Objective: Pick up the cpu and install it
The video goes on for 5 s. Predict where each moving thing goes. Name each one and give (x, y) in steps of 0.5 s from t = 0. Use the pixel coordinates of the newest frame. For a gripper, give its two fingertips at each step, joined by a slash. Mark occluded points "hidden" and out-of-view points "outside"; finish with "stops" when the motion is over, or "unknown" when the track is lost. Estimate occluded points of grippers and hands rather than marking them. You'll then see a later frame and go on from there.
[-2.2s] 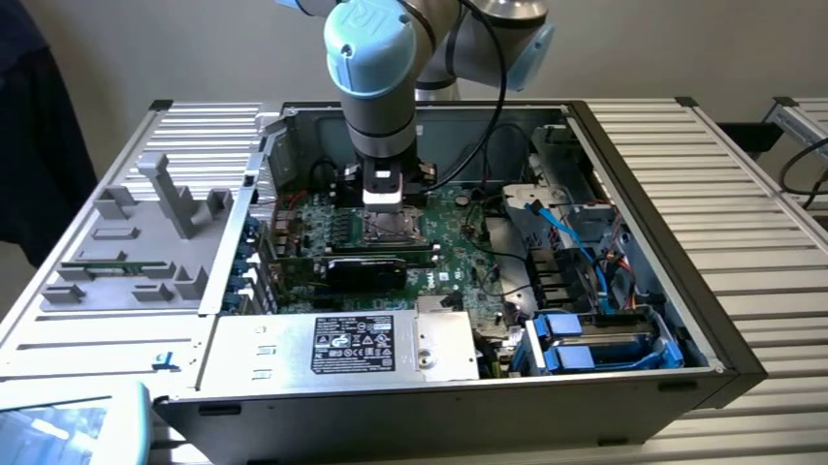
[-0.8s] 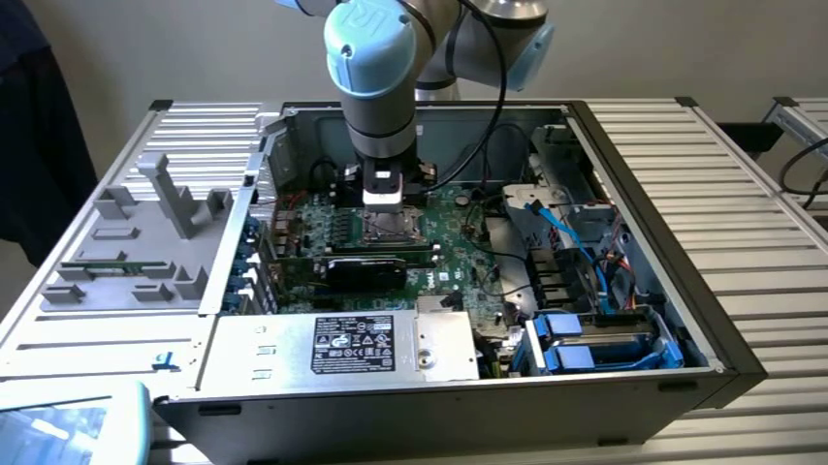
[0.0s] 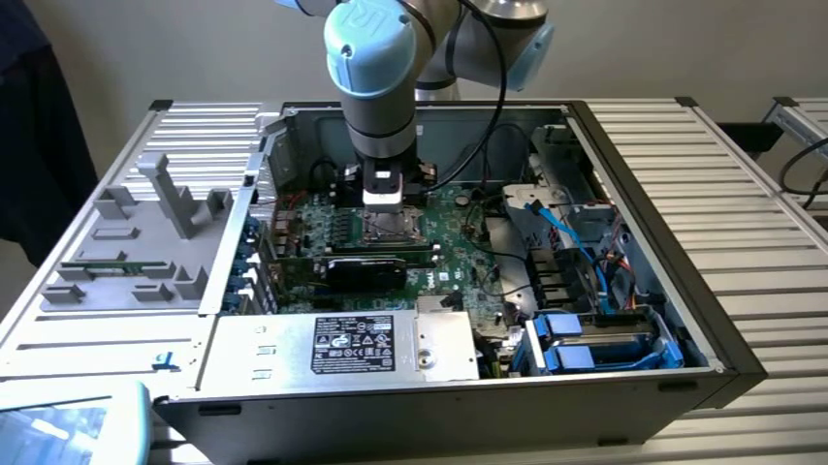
metal CPU socket lever: (391, 208) (390, 205) (389, 203) (388, 200) (387, 197) stops
gripper: (394, 203)/(395, 203) (394, 203)/(395, 203) (394, 203)/(395, 203) (394, 201)/(395, 201) (392, 194)/(393, 194) (382, 187)/(384, 187) stops

